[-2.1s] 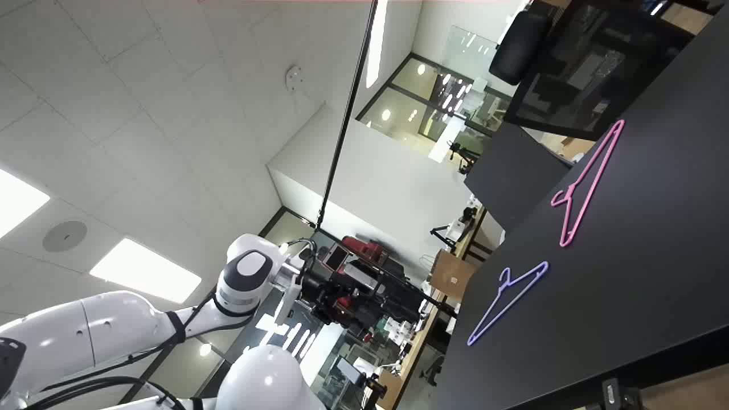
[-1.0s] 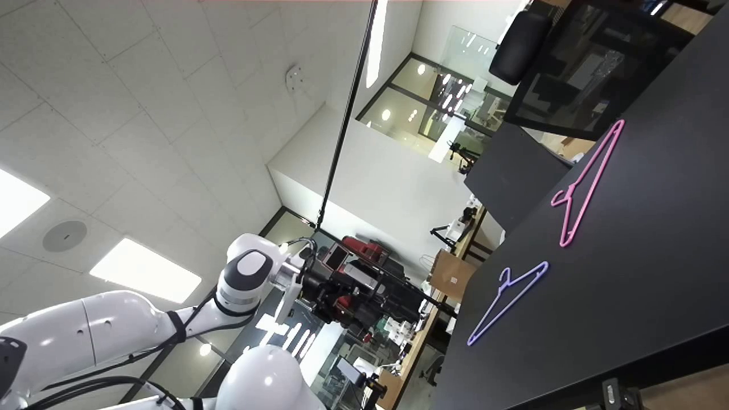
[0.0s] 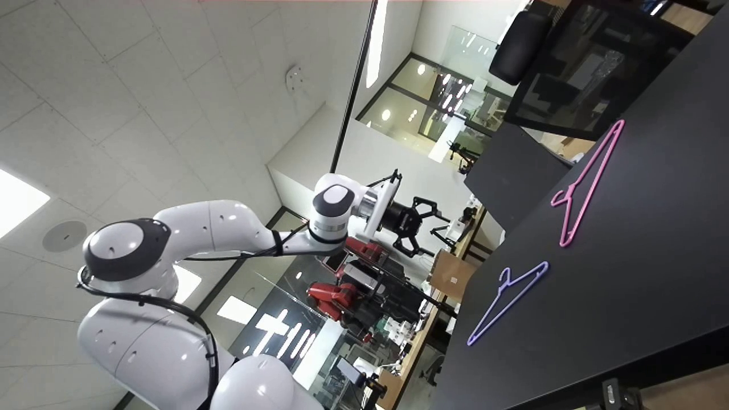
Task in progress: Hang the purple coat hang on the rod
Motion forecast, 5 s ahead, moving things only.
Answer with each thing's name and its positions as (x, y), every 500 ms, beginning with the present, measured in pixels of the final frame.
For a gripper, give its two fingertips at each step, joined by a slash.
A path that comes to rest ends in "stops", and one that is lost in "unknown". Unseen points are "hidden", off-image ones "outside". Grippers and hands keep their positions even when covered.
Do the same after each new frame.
gripper: (449, 222)/(435, 253) (470, 212)/(458, 242) (467, 210)/(455, 240) (471, 217)/(460, 245) (493, 248)/(485, 271) (511, 266)/(502, 288) (511, 274)/(507, 284) (509, 277)/(508, 277) (510, 272)/(507, 278) (514, 262)/(508, 276) (516, 257)/(513, 275)

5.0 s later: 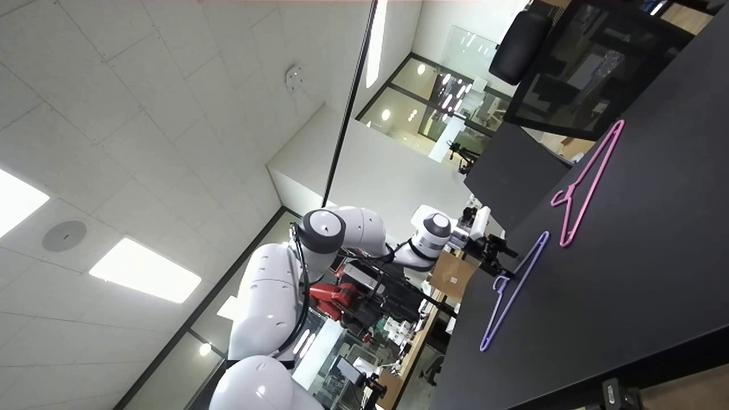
purple coat hanger: (513, 290) (513, 282) (505, 282) (491, 264) (467, 226) (441, 186) (417, 152) (392, 126) (375, 121) stops
gripper: (516, 257)/(513, 275) (515, 261)/(514, 271) (512, 266)/(511, 268) (496, 247)/(496, 250) (467, 209)/(468, 211) (434, 166)/(435, 168) (405, 138)/(407, 140) (382, 120)/(385, 122) (363, 118)/(365, 119) (369, 116)/(372, 117) (364, 111)/(366, 112)

